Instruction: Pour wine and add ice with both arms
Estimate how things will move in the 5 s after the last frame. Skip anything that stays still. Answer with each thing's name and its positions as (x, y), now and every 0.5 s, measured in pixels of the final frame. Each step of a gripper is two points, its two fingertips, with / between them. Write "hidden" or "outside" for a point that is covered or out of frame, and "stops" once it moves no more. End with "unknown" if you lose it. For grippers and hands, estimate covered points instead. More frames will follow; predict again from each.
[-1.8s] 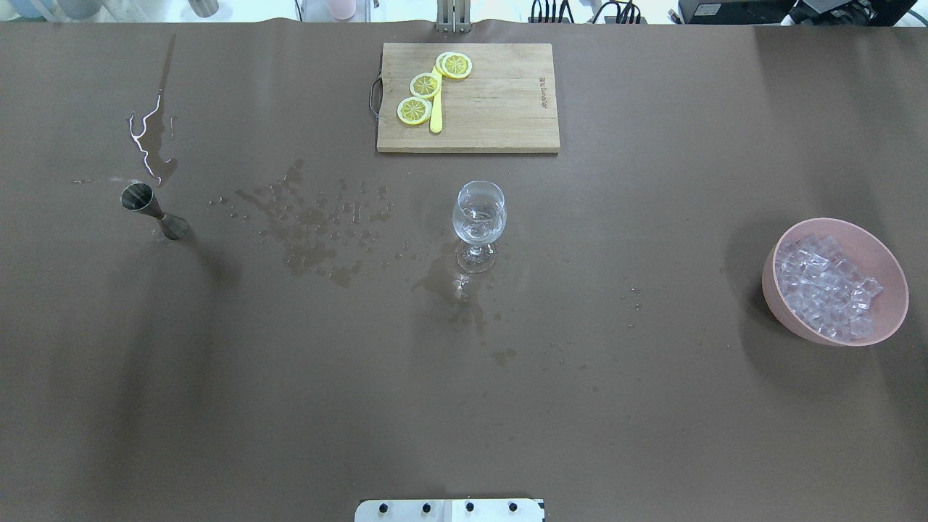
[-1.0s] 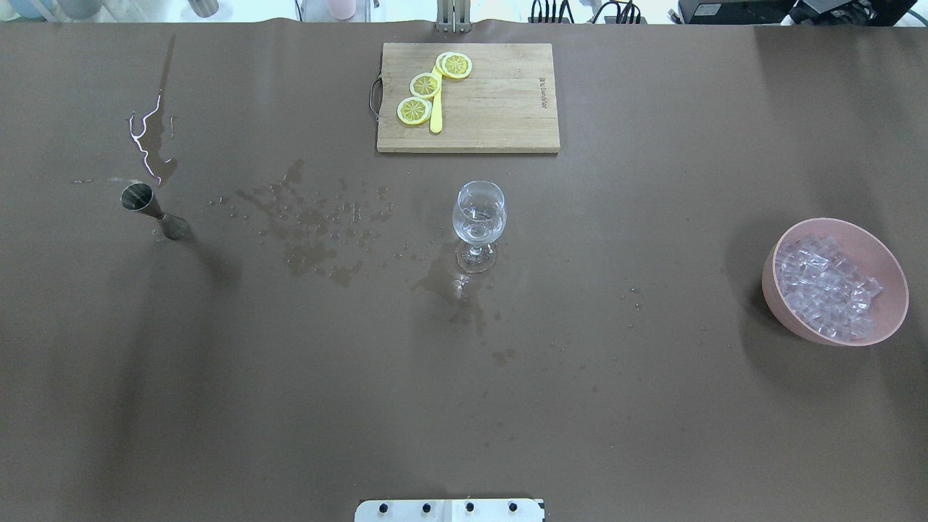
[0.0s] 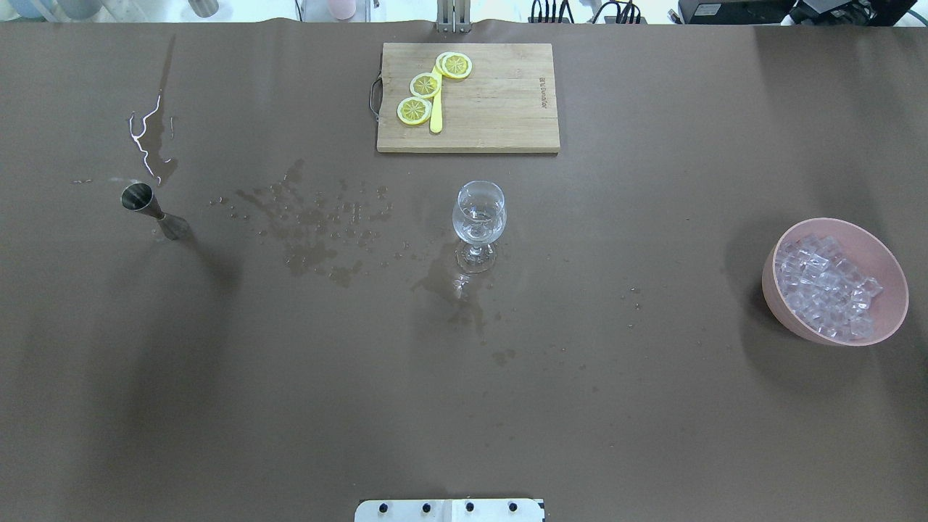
robot's left gripper: outside outside outside outside/(9, 162) (11, 229)/(75, 209) (59, 270)/(123, 251) (118, 271)/(178, 254) (116, 261)/(175, 246) (131, 253)/(189, 237) (127, 239)/(184, 223) (132, 221)/(187, 204)

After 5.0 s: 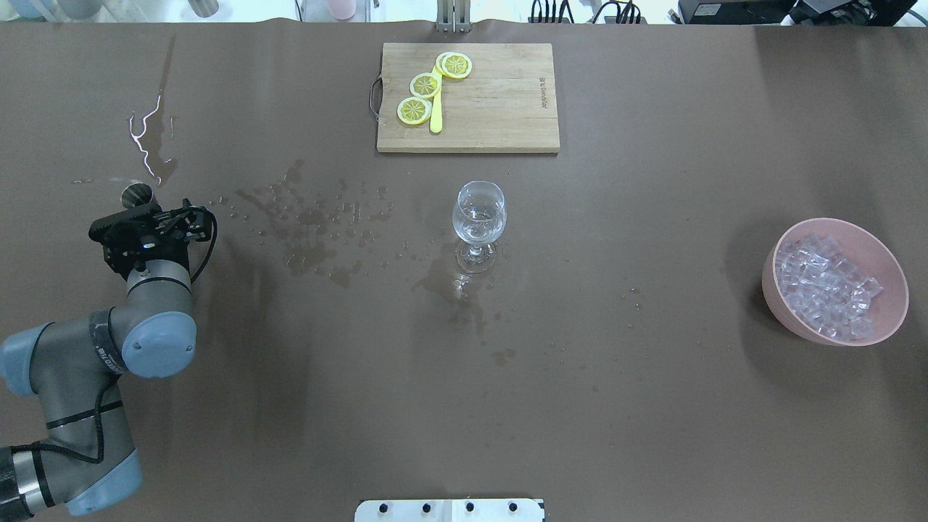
steel jigger: (157, 213) (156, 212) (152, 208) (146, 189) (173, 162) (263, 151) (341, 170) (397, 186) hidden hidden hidden
robot's left gripper: (131, 220)/(186, 203) (129, 219)/(180, 203) (144, 210)/(161, 204) (137, 189)/(150, 184) (162, 144)/(177, 141) (265, 142)/(281, 143) (348, 184)/(363, 188) (393, 194)/(408, 199) (425, 211)/(441, 217) (433, 226)/(448, 234) (434, 223)/(448, 233)

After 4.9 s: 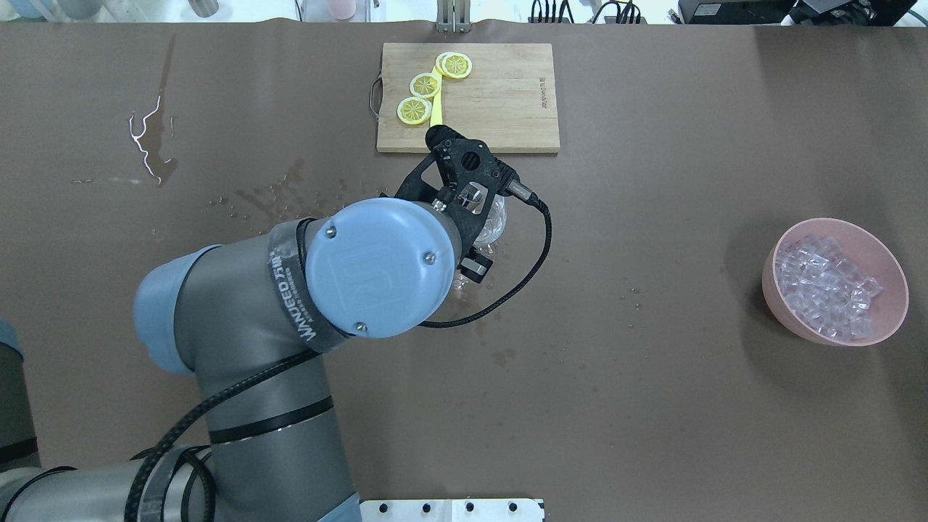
robot's left gripper: (434, 226)/(448, 235) (430, 214)/(443, 224) (421, 216)/(434, 226) (413, 215)/(425, 226) (407, 214)/(419, 226) (413, 207)/(425, 220) (409, 197)/(420, 210) (382, 185)/(394, 200) (366, 178)/(377, 194) (365, 180)/(378, 194) (367, 158)/(384, 168)

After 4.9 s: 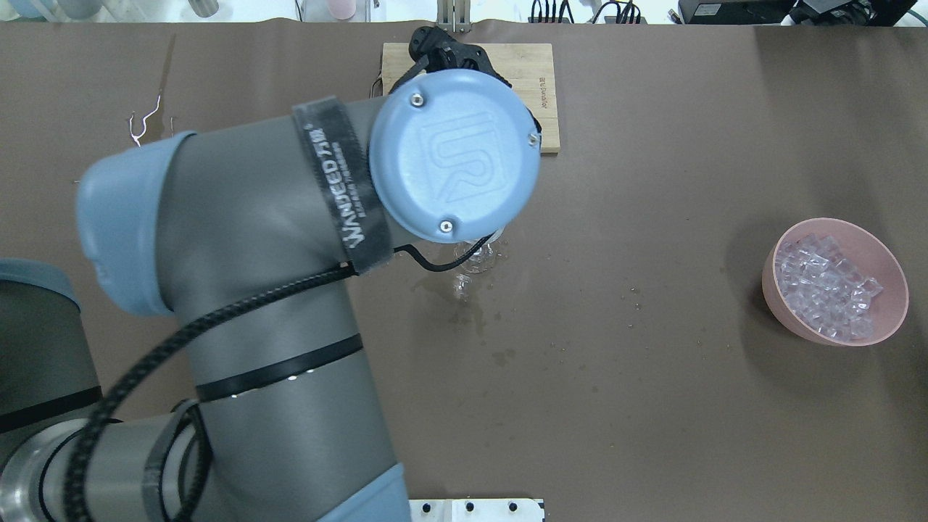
steel jigger: hidden hidden (266, 143) (192, 155) (184, 183) (185, 213) (196, 240) (211, 249) (219, 255) (222, 262) (222, 262)
robot's left gripper: (367, 166)/(383, 177) (331, 140)/(349, 146) (257, 146)/(275, 148) (188, 152)/(205, 151) (160, 167)/(175, 162) (183, 211)/(197, 206) (192, 237)/(205, 233) (209, 246)/(222, 241) (210, 247)/(224, 242) (200, 252)/(232, 240) (187, 260)/(242, 240)

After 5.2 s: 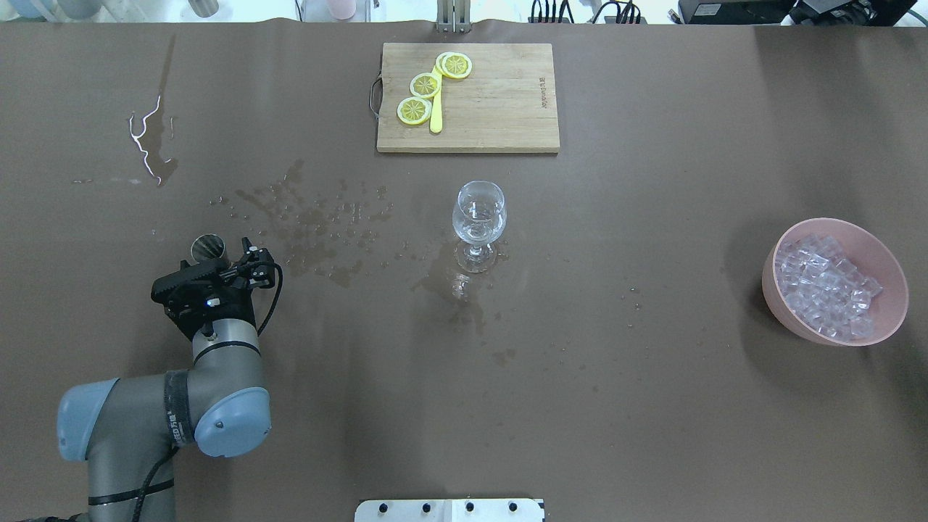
robot's left gripper: (189, 261)/(245, 241) (186, 279)/(248, 258) (183, 260)/(261, 246) (131, 180)/(217, 185) (65, 92)/(144, 111) (16, 73)/(89, 89) (8, 82)/(80, 96) stops
robot's right gripper: outside outside outside outside (869, 192)/(924, 184) (814, 232)/(863, 208) (805, 258)/(847, 228) (800, 283)/(836, 255) (803, 290)/(835, 265) (809, 288)/(828, 273) (820, 275)/(825, 271)

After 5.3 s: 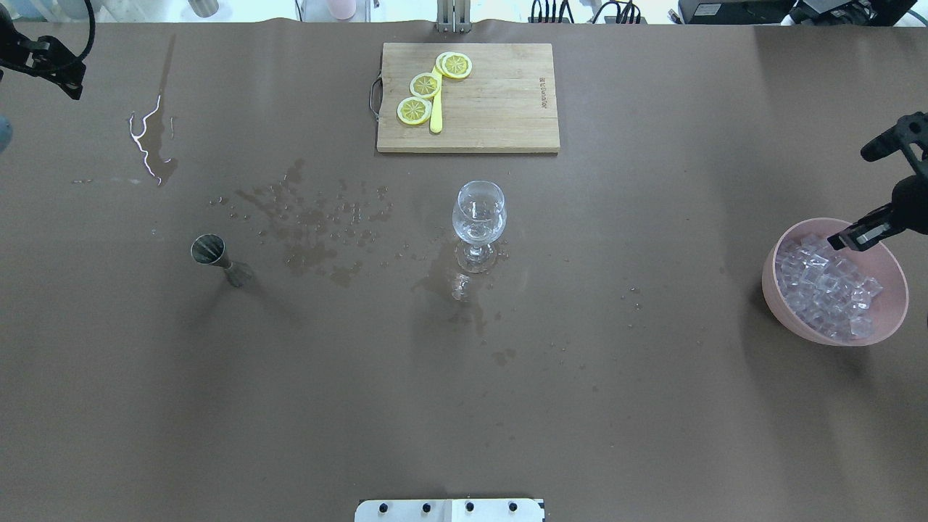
clear ice cube: (819, 289) (819, 289) (819, 289) (819, 289) (819, 289) (819, 289) (819, 289) (825, 277) (835, 255) (810, 181) (766, 112)
robot's right gripper: (833, 244)/(833, 244) (838, 228)/(838, 228) (817, 261)/(819, 259) (820, 274)/(847, 246) (821, 285)/(848, 256) (815, 294)/(840, 265) (817, 293)/(836, 271) (821, 286)/(831, 275) (836, 257)/(847, 247) (826, 178)/(839, 173) (733, 97)/(749, 101)

